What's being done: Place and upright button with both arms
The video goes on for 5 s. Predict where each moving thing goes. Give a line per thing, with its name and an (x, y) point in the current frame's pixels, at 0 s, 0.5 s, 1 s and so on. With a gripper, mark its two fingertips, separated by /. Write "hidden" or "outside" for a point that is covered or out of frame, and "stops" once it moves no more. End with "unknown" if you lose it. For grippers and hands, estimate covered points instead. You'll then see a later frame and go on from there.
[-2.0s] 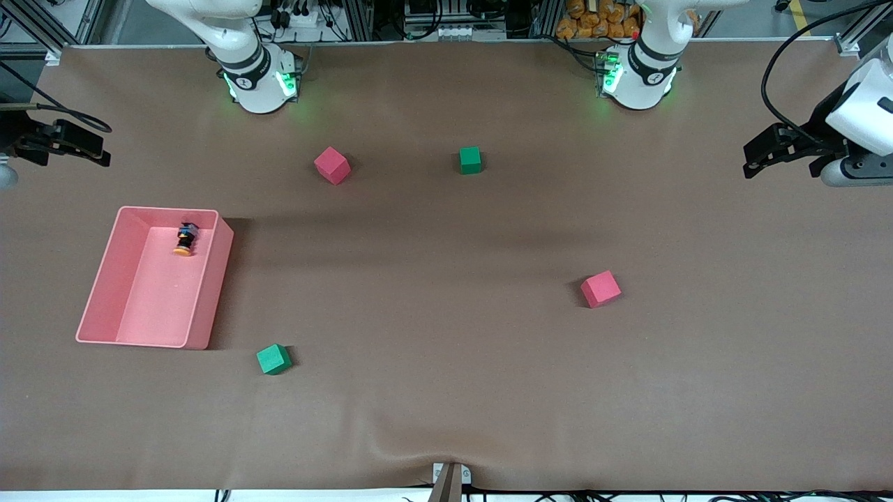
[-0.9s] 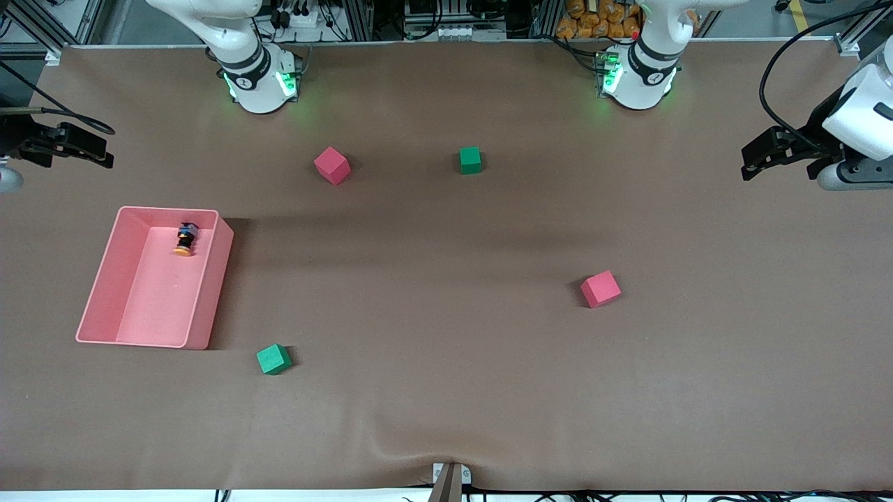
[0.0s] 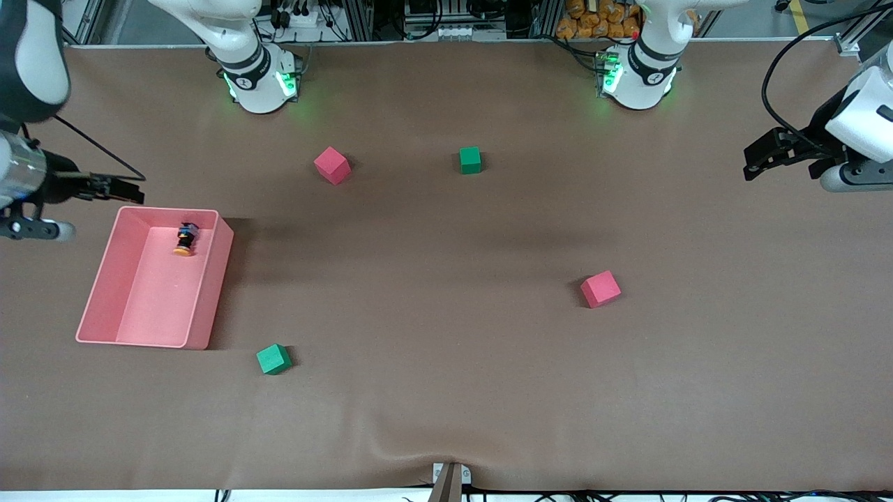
orange-capped black push button: (184, 238) (184, 238) (184, 238) (184, 238) (184, 238) (184, 238) (185, 239) (184, 241) (175, 247) (162, 258) (167, 267)
robot's right gripper: (93, 194)/(140, 197) (114, 206)/(157, 210) (147, 230)/(186, 232) (155, 235)/(190, 236) (159, 232)/(192, 233) (172, 235)/(204, 235) (179, 236)/(202, 235) (184, 237)/(195, 236) (172, 243)/(184, 242) (153, 260)/(165, 256) (159, 271)/(171, 263)

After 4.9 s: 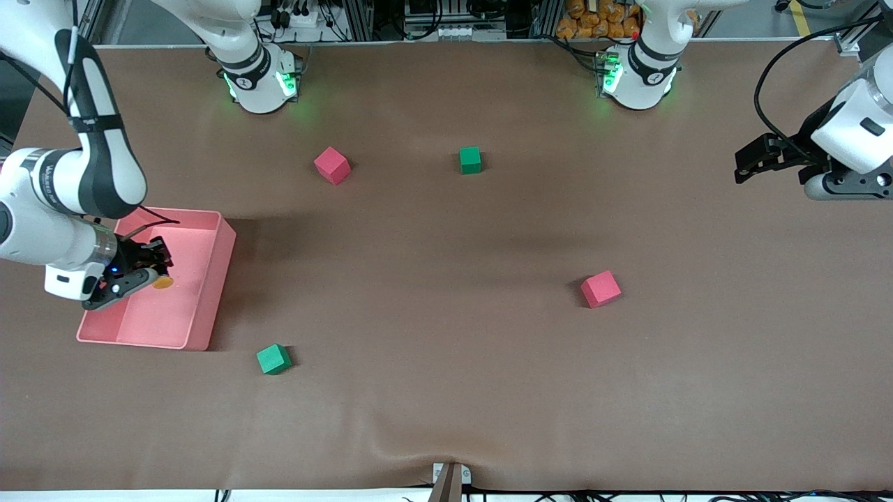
orange-capped black push button: (159, 266) (217, 270) (289, 273) (373, 266) (413, 263) (430, 262) (446, 261) stops
robot's left gripper: (740, 179)/(799, 178) (735, 180)/(794, 179) (733, 179)/(792, 179) (732, 179)/(790, 179) (731, 179)/(790, 179) (731, 179)/(789, 179) (722, 181)/(781, 183) (721, 182)/(779, 183) (692, 192)/(749, 197) (660, 208)/(714, 215) (618, 233)/(668, 241)
robot's right gripper: (155, 270)/(168, 263) (203, 276)/(215, 266) (281, 279)/(294, 270) (369, 277)/(383, 272) (411, 262)/(425, 259) (435, 263)/(448, 261) (436, 260)/(449, 258) (433, 263)/(454, 260) (423, 268)/(459, 263) (379, 276)/(419, 276) (271, 278)/(317, 282)

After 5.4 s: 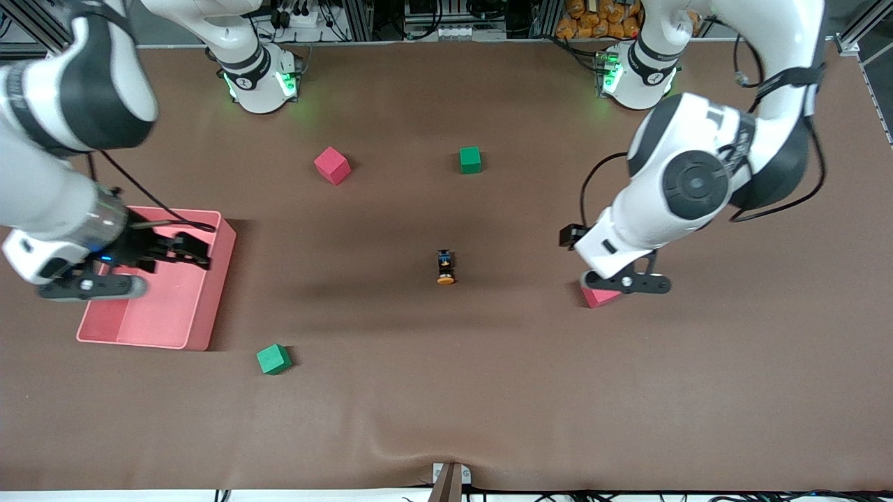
robot's left gripper: (573, 247)/(621, 250) (517, 256)/(562, 256) (477, 260)/(519, 262) (451, 271)/(490, 270) (430, 263)/(467, 258) (428, 264)/(462, 260) (429, 263)/(460, 260) (431, 263)/(456, 260) (435, 263)/(453, 261) (436, 265)/(448, 263) (428, 267)/(441, 265)
robot's right gripper: (159, 268)/(209, 265) (78, 234)/(133, 224) (46, 202)/(104, 186) (40, 187)/(100, 171) (35, 177)/(96, 166) (36, 168)/(96, 167) (38, 169)/(98, 166) (35, 169)/(96, 166) (38, 169)/(99, 165) (42, 172)/(103, 167) (47, 173)/(107, 167)

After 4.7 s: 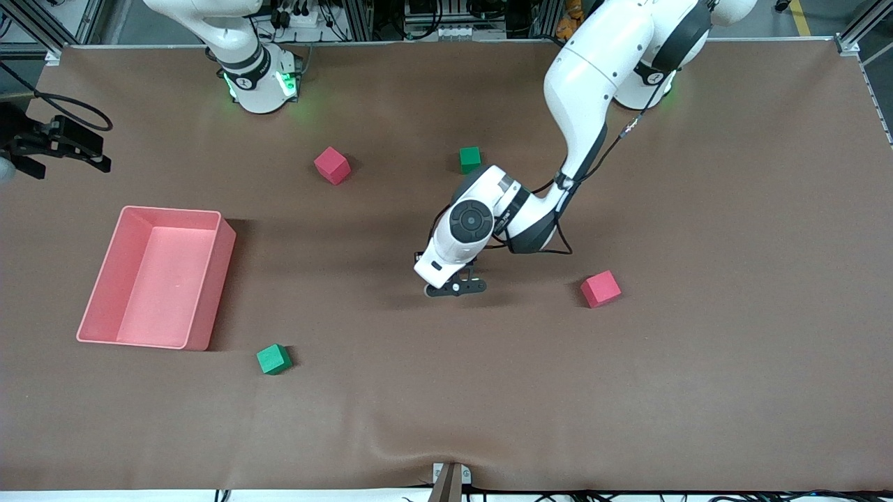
orange-capped black push button: hidden (435, 266) (441, 250) (447, 233) (450, 221) (448, 218) (449, 219) (449, 221) stops
robot's left gripper: (432, 266)/(445, 265) (422, 263)/(436, 261) (419, 254)/(432, 248) (431, 235)/(443, 227) (442, 223)/(453, 215) (442, 225)/(452, 218) (444, 228)/(455, 221) (446, 229)/(456, 223) stops

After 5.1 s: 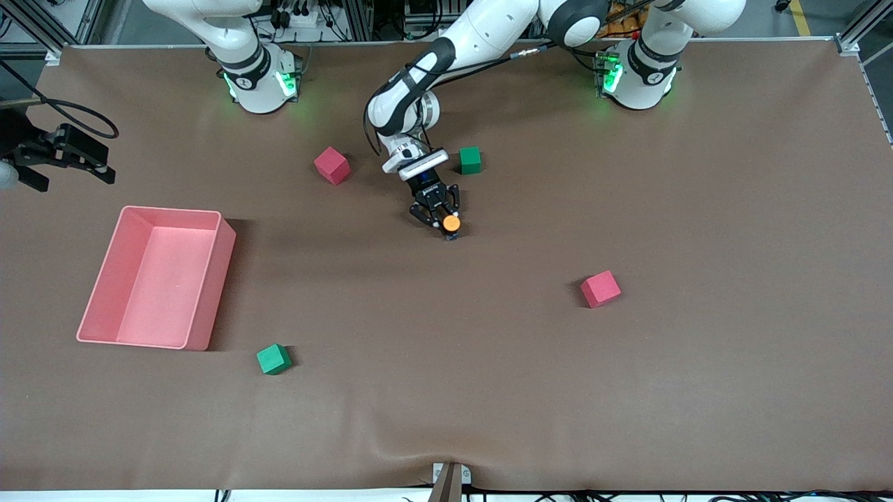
robot's left gripper: (447, 235)/(457, 229) (436, 235)/(462, 222) (422, 224)/(453, 208) (410, 205)/(441, 187) (418, 216)/(453, 195) (453, 246)/(493, 228) (520, 266)/(572, 257) (610, 273)/(669, 277) (711, 259)/(772, 260) (739, 204)/(797, 202) (735, 192)/(793, 190)

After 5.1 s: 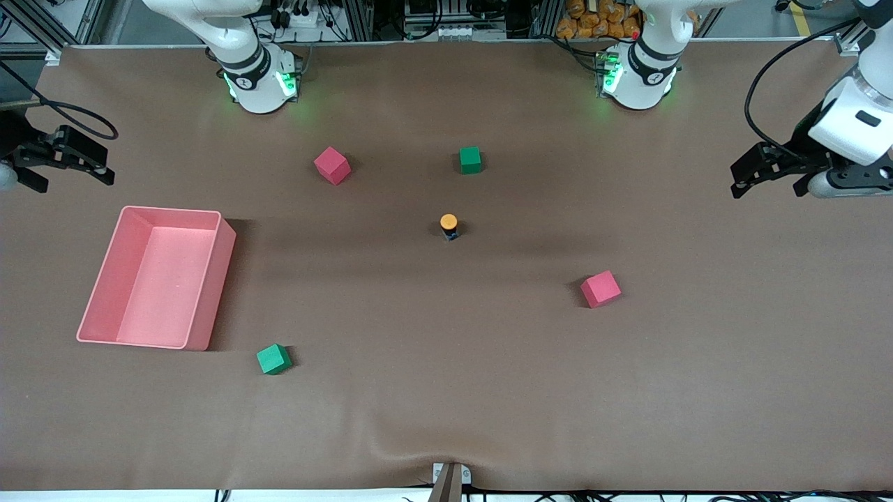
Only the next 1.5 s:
robot's left gripper: (737, 195)/(795, 192) (741, 211)/(798, 209) stops

